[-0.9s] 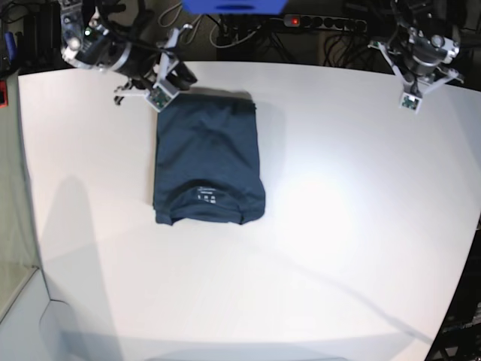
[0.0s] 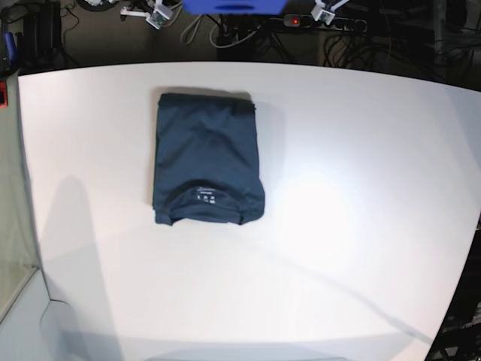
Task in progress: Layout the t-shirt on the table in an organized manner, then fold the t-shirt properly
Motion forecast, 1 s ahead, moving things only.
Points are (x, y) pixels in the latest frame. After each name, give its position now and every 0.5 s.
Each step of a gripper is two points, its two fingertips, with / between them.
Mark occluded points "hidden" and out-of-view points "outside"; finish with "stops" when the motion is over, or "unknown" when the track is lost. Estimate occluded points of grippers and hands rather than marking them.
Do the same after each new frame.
robot's left gripper: outside (309, 16)/(309, 16) (309, 27)/(309, 27)
robot's right gripper: outside outside (167, 4)/(162, 5)

